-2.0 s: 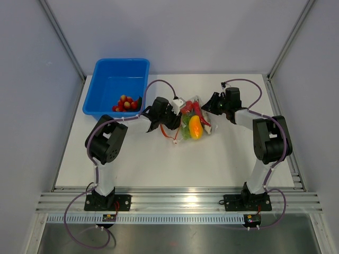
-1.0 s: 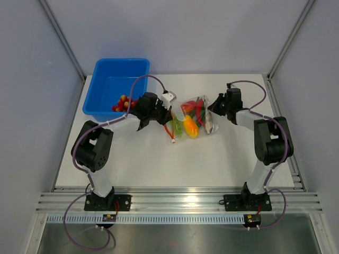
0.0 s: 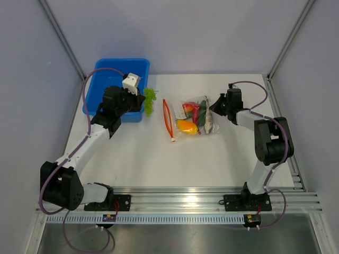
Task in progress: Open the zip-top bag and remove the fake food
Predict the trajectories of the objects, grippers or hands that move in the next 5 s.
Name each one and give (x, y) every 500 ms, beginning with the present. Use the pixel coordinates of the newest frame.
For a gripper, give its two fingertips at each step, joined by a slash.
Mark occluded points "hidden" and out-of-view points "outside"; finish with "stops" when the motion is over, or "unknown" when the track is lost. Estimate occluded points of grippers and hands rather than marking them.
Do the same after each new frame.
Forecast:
clear zip-top bag with orange zipper: (191, 117) (191, 117) (191, 117) (191, 117) (190, 118) (190, 119) (190, 119) (190, 119) (191, 120) (192, 122) (194, 124)
green grape bunch: (150, 101) (123, 94) (122, 103) hidden (121, 102) stops
yellow-orange papaya: (187, 127) (187, 127) (187, 127) (187, 127) (186, 128) (185, 128) (185, 128) (186, 129) (188, 132) (190, 134) (193, 137)
red-orange mango: (190, 107) (190, 107) (190, 107) (190, 107) (189, 108) (189, 108) (189, 108) (189, 109) (188, 111) (187, 113) (185, 115)
robot's left gripper: (145, 97)/(145, 97) (118, 91)/(118, 91) (113, 93)/(121, 93) (124, 93)/(132, 95) (153, 106)/(160, 113) (161, 116)/(166, 121) (162, 116)/(167, 121) (164, 122)/(170, 127) (170, 125)/(176, 133) (175, 124)/(182, 137) (180, 129)/(186, 142)
robot's right gripper: (211, 108)/(211, 108) (210, 108)/(210, 108) (210, 108)/(210, 108) (210, 108)/(210, 108) (209, 110)/(209, 110) (209, 110)/(209, 110) (210, 110)/(210, 110) (210, 110)/(210, 110) (208, 110)/(208, 110) (206, 111)/(206, 111) (203, 111)/(203, 111)

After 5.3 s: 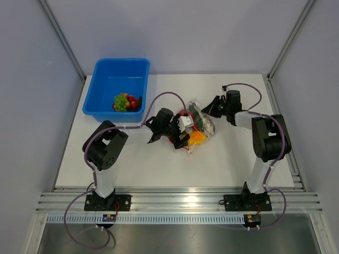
clear zip-top bag with orange zipper: (194, 125) (194, 126) (194, 128) (196, 126) (199, 122) (201, 122) (201, 123) (202, 123) (203, 122) stops
yellow-orange papaya: (195, 138) (197, 138) (200, 138) (199, 136) (197, 133) (195, 133) (197, 134) stops
red-orange mango: (184, 116) (185, 117) (185, 119) (188, 118) (192, 115) (192, 115) (193, 115) (193, 115) (195, 114) stops
red chili pepper: (192, 122) (192, 123) (191, 122) (195, 121) (200, 119) (201, 121) (201, 122) (203, 122) (205, 121) stops
grey toy fish: (207, 121) (206, 121) (206, 121) (209, 120) (215, 119) (216, 120) (216, 120) (217, 120) (219, 120) (222, 121) (222, 121)
dark green cucumber: (197, 117) (195, 117) (194, 117) (197, 116) (205, 115) (207, 115) (207, 115) (207, 115) (209, 115) (212, 115) (212, 115)
robot's left gripper: (183, 130)/(188, 144) (186, 130)/(192, 145) (190, 133)/(193, 144) (188, 135)/(191, 143) (186, 132)/(188, 139) (184, 128)/(190, 142) (185, 128)/(191, 141) (187, 133)/(189, 140) (183, 130)/(185, 134) (176, 127)/(180, 134) (178, 123)/(184, 135)
robot's right gripper: (202, 111)/(202, 111) (200, 112)/(200, 112) (198, 112)/(198, 112) (203, 111)/(203, 111) (215, 110)/(215, 110) (216, 110)/(216, 110) (214, 110)/(214, 110) (214, 111)/(214, 111) (218, 111)/(218, 111) (224, 111)/(225, 112) (221, 105)/(228, 110)

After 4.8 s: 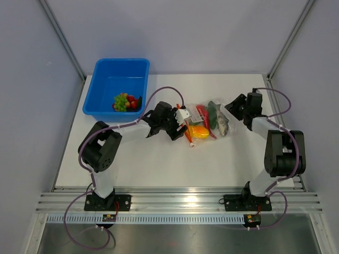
clear zip-top bag with orange zipper: (206, 121) (206, 121) (204, 122) (203, 122) (201, 123) (200, 124) stops
yellow-orange papaya: (198, 132) (198, 132) (199, 132) (201, 134) (200, 136) (198, 137) (197, 137) stops
red-orange mango: (198, 113) (198, 113) (197, 113) (197, 113) (195, 114) (193, 115) (192, 116) (191, 116) stops
red chili pepper: (206, 120) (206, 120) (205, 120) (205, 120) (203, 122) (202, 123) (202, 123) (201, 123) (201, 123) (199, 123) (198, 123)
grey toy fish: (222, 121) (222, 121) (221, 121) (221, 121) (219, 121) (217, 122) (216, 123) (216, 123) (215, 122) (213, 121) (211, 121)
dark green cucumber: (212, 115) (212, 115) (211, 115) (210, 114) (207, 115) (205, 116) (205, 116) (206, 116) (205, 116) (203, 115) (201, 115)
robot's left gripper: (177, 124)/(183, 135) (179, 123)/(185, 136) (185, 126)/(191, 140) (189, 130)/(195, 144) (189, 130)/(195, 145) (188, 126)/(194, 142) (177, 122)/(184, 137) (173, 122)/(180, 136) (176, 121)/(183, 135) (181, 125)/(187, 139) (186, 129)/(190, 144)
robot's right gripper: (225, 107)/(231, 111) (213, 112)/(221, 116) (204, 124)/(212, 127) (202, 126)/(209, 128) (199, 128)/(205, 129) (198, 128)/(205, 130) (200, 126)/(211, 129) (198, 132)/(210, 135) (196, 133)/(206, 135) (197, 130)/(201, 131) (198, 132)/(199, 132)

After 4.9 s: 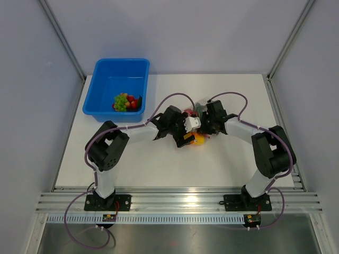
yellow-orange papaya: (195, 138) (195, 139) (196, 138) (194, 131) (180, 114) (145, 89) (132, 89) (137, 92) (138, 82) stops
green chili pepper: hidden hidden hidden hidden (193, 127) (193, 127) (193, 127) (192, 125) (188, 122) (186, 121) (185, 121)
red chili pepper: (198, 123) (198, 123) (198, 123) (203, 122) (205, 121) (205, 121) (205, 120) (204, 119) (200, 119) (198, 118) (198, 118)
robot's left gripper: (185, 128)/(190, 143) (188, 132)/(191, 145) (189, 136)/(191, 145) (184, 128)/(187, 137) (172, 115)/(178, 123) (133, 94)/(143, 97) (123, 96)/(133, 97) (121, 96)/(135, 97) (153, 100)/(165, 110) (161, 112)/(170, 122) (171, 114)/(178, 125)
robot's right gripper: (198, 131)/(199, 132) (198, 132)/(198, 132) (199, 132)/(199, 132) (210, 130)/(210, 130) (212, 129)/(212, 129) (212, 129)/(212, 129) (211, 129)/(211, 129) (210, 128)/(210, 128) (203, 128)/(203, 128) (200, 127)/(200, 127) (198, 128)/(198, 128)

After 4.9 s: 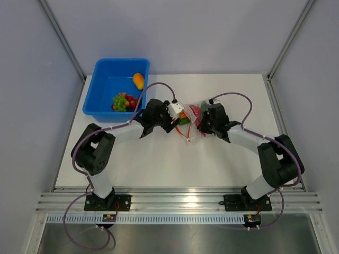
clear zip-top bag with orange zipper: (196, 119) (196, 119) (196, 119) (197, 119) (197, 119) (197, 119) (199, 118) (202, 117) stops
green chili pepper: (185, 121) (185, 121) (185, 121) (185, 121) (185, 122) (185, 122) (186, 121) (185, 122) (185, 123) (176, 114) (165, 103)
red-orange mango: (184, 114) (184, 114) (185, 115) hidden hidden hidden hidden (187, 117) (187, 119) (189, 120) (196, 122)
red chili pepper: (198, 118) (198, 118) (198, 118) (198, 119) (198, 119) (198, 119) (200, 119) (204, 118) stops
robot's left gripper: (170, 114)/(177, 124) (175, 111)/(182, 122) (177, 114)/(183, 124) (179, 117)/(185, 126) (178, 122)/(183, 128) (180, 124)/(183, 127) (179, 124)/(181, 127) (174, 124)/(176, 127) (172, 126)/(174, 130) (168, 120)/(170, 123) (156, 107)/(158, 108)
robot's right gripper: (198, 128)/(198, 128) (197, 128)/(197, 128) (197, 128)/(197, 128) (197, 128)/(197, 128) (197, 128)/(197, 128) (198, 128)/(198, 128) (201, 128)/(201, 128) (206, 125)/(206, 125) stops

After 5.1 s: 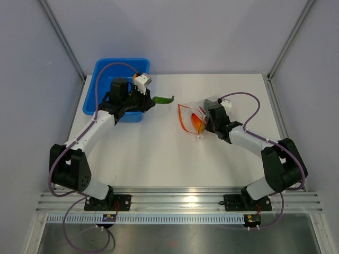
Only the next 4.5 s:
green chili pepper: (162, 100) (166, 110) (167, 113) stops
robot's left gripper: (153, 102)/(155, 104) (136, 94)/(137, 94) (138, 93)/(146, 95) (152, 101)/(161, 103) (147, 100)/(157, 102) (150, 102)/(166, 106) (156, 109)/(170, 111) (159, 113)/(172, 115) (161, 115)/(171, 116) (164, 116)/(168, 117)

